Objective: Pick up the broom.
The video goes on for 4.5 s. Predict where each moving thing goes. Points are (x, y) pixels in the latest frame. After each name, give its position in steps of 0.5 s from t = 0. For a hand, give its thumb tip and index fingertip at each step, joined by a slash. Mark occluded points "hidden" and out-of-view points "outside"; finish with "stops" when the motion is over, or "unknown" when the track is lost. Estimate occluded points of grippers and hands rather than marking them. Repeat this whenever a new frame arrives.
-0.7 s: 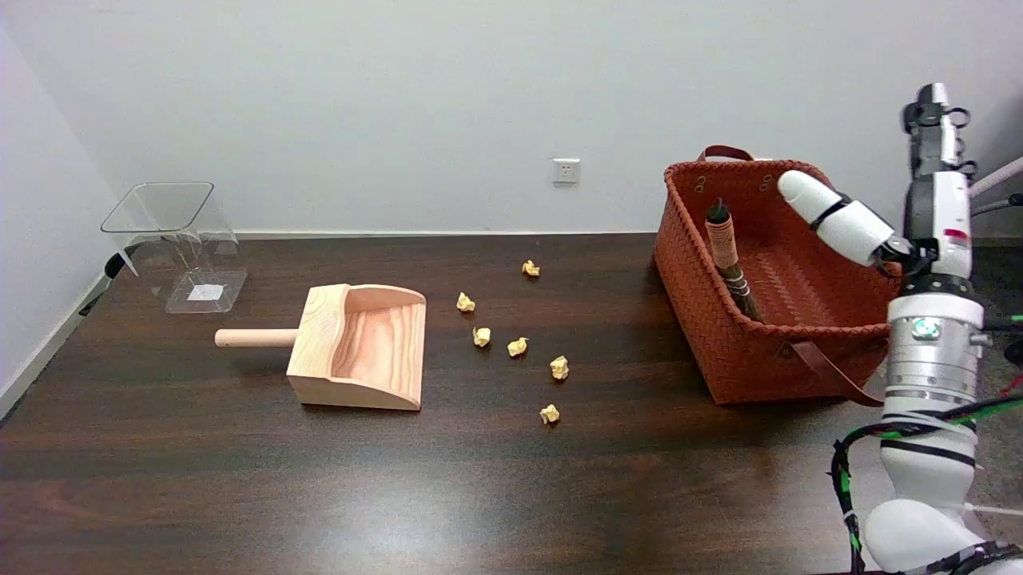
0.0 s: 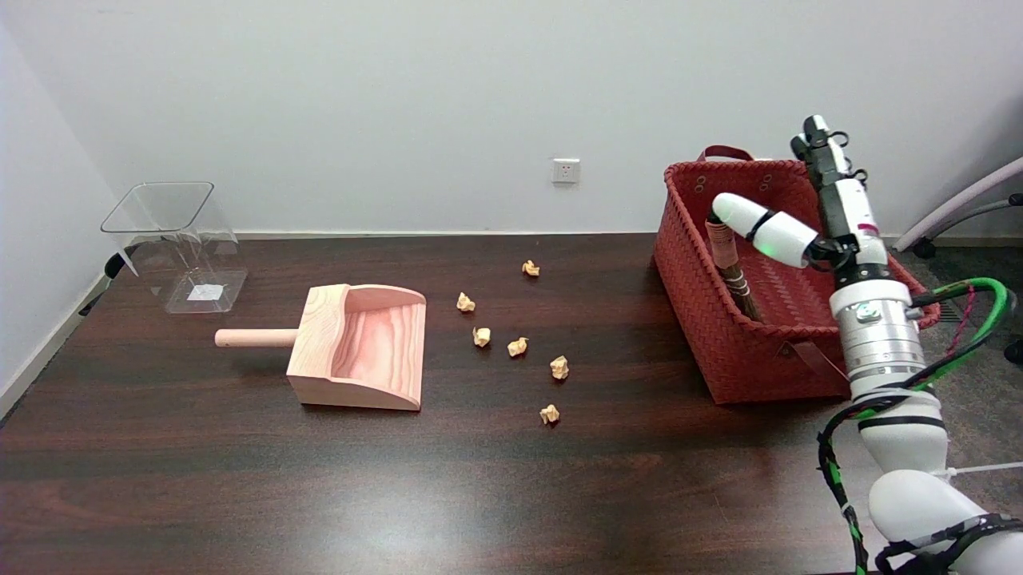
small brown hand broom: (739, 287) (738, 288) (737, 289) (738, 290) (745, 293) (759, 282) (772, 252) (777, 207) (755, 148) (693, 114)
white five-fingered robot hand: (719, 201)/(814, 120) (698, 216)/(778, 140) (677, 230)/(743, 161) (663, 240)/(712, 187) (676, 231)/(706, 224) (693, 213)/(722, 217) (711, 174)/(741, 179) (724, 122)/(751, 129) (699, 59)/(728, 68) (633, 22)/(664, 34)

